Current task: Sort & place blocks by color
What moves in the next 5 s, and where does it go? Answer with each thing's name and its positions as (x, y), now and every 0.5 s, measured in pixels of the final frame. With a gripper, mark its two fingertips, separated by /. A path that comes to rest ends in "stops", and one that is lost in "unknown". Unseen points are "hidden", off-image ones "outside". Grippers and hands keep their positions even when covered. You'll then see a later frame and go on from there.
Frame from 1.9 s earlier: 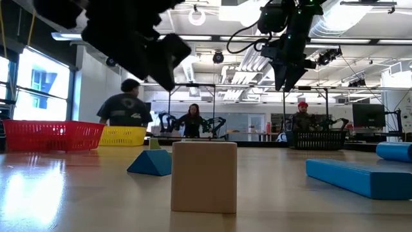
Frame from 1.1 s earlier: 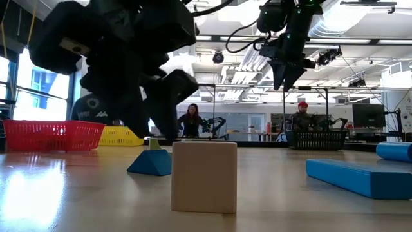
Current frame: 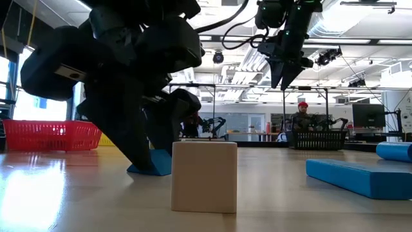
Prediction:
blue triangular block: (152, 162) (156, 162) (165, 124) (141, 83) hidden hidden hidden hidden hidden hidden hidden
robot's left gripper: (176, 168)/(150, 169) (175, 166)/(162, 167) (172, 123)/(164, 122) (151, 78)/(145, 77) (125, 73)/(123, 73) (96, 100)/(96, 101) (74, 114)/(77, 115) (71, 118)/(75, 119) (70, 118)/(76, 119) (96, 95)/(100, 92) (105, 86)/(107, 83)
robot's right gripper: (274, 88)/(282, 90) (274, 88)/(282, 90) (269, 87)/(277, 89) (257, 81)/(265, 84) (242, 68)/(249, 73) (226, 73)/(232, 78) (216, 98)/(222, 101) (212, 103)/(218, 106) (212, 101)/(217, 104) (205, 97)/(210, 100) (200, 96)/(207, 100)

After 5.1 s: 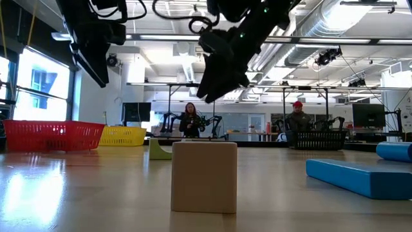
short wooden block: hidden hidden hidden hidden hidden (198, 97) (189, 80) (179, 58) (172, 43) (170, 46) (169, 50)
robot's left gripper: (105, 86)/(107, 83) (105, 86)/(107, 83) (105, 86)/(107, 84) (105, 86)/(107, 84) (108, 86)/(110, 83) (134, 74)/(140, 67) (152, 60)/(159, 50) (158, 53)/(164, 41) (168, 49)/(174, 36) (174, 44)/(176, 39) (173, 46)/(174, 44)
robot's right gripper: (199, 99)/(207, 103) (201, 119)/(207, 122) (202, 135)/(205, 134) (207, 159)/(211, 156) (209, 156)/(212, 154) (203, 108)/(206, 107) (185, 76)/(188, 73) (180, 62)/(182, 59) (174, 46)/(177, 43) (176, 49)/(179, 45) (176, 50)/(180, 45)

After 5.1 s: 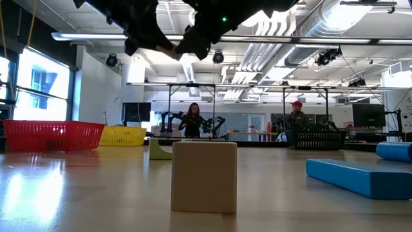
short wooden block: (169, 50) (147, 69) (128, 89) (126, 111) (127, 122) hidden hidden hidden hidden hidden hidden
green arch block: (165, 150) (165, 150) (165, 150) (165, 150) (165, 150) (165, 150) (165, 150) (165, 150) (165, 150) (173, 148) (209, 122)
robot's left gripper: (170, 51)/(171, 49) (141, 76)/(143, 76) (126, 88)/(128, 88) (123, 112)/(125, 112) (124, 125)/(127, 126) (125, 118)/(131, 119) (142, 90)/(147, 87) (141, 58)/(145, 53) (139, 53)/(142, 47) (138, 54)/(141, 48) (136, 68)/(138, 63)
robot's right gripper: (176, 52)/(181, 45) (168, 63)/(172, 62) (166, 77)/(164, 81) (179, 99)/(174, 105) (185, 115)/(180, 121) (183, 132)/(178, 134) (183, 132)/(178, 134) (179, 149)/(175, 148) (181, 153)/(179, 153) (188, 153)/(187, 153) (213, 119)/(214, 119)

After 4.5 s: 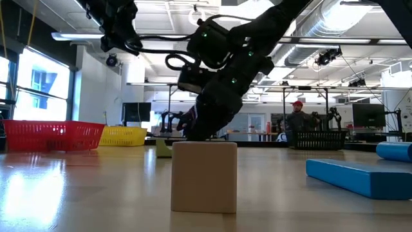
green arch block: (173, 148) (209, 122) (245, 96) (277, 93) (300, 104) hidden hidden hidden hidden hidden hidden
robot's left gripper: (138, 54)/(141, 48) (136, 68)/(138, 63) (149, 64)/(152, 58) (160, 59)/(162, 52) (162, 72)/(165, 65) (168, 83)/(171, 77) (173, 78)/(176, 72) (175, 76)/(179, 68) (172, 73)/(180, 67) (179, 72)/(189, 67) (183, 108)/(194, 105)
robot's right gripper: (188, 153)/(187, 153) (213, 119)/(214, 119) (246, 91)/(249, 89) (288, 94)/(293, 91) (303, 106)/(308, 104) (306, 116)/(311, 115) (301, 126)/(307, 125) (304, 126)/(310, 124) (290, 105)/(298, 104) (280, 100)/(288, 99) (280, 99)/(288, 99)

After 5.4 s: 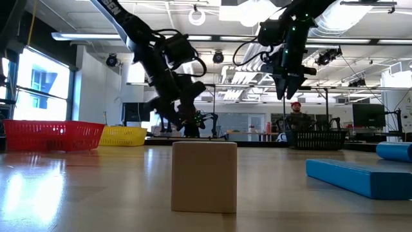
flat wooden plank: hidden hidden hidden (186, 143) (172, 122) (142, 105) (131, 116) (125, 122) hidden hidden hidden
robot's left gripper: (182, 127)/(193, 124) (179, 143)/(191, 142) (180, 149)/(189, 150) (181, 146)/(184, 147) (165, 119)/(167, 120) (136, 104)/(139, 106) (123, 114)/(127, 115) (120, 125)/(123, 126) (119, 123)/(126, 126) (134, 105)/(141, 104) (143, 91)/(149, 89)
robot's right gripper: (280, 99)/(288, 99) (277, 98)/(284, 98) (272, 97)/(280, 97) (277, 96)/(284, 97) (297, 91)/(304, 92) (323, 84)/(331, 81) (360, 104)/(370, 98) (385, 107)/(399, 101) (395, 101)/outside (399, 101)/outside (407, 128)/outside

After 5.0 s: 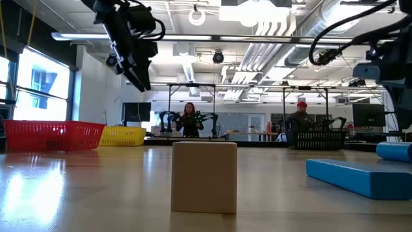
blue cylinder block: (397, 151) (397, 151) (385, 148) (321, 119) (257, 90) (221, 55) (213, 23) (211, 17) (211, 16) (209, 22) (196, 37)
robot's left gripper: (143, 91)/(149, 89) (143, 91)/(149, 89) (144, 91)/(149, 89) (152, 88)/(155, 86) (169, 77)/(169, 73) (184, 62)/(182, 55) (200, 40)/(200, 30) (213, 16)/(212, 3) (214, 11)/(215, 0) (214, 13)/(213, 7) (182, 44)/(182, 40)
robot's right gripper: (407, 128)/outside (400, 159)/outside (387, 157)/(400, 157) (314, 123)/(322, 125) (249, 94)/(254, 98) (220, 60)/(223, 65) (210, 30)/(211, 35) (209, 25)/(210, 30) (208, 22)/(210, 27) (208, 23)/(210, 29) (210, 34)/(214, 44)

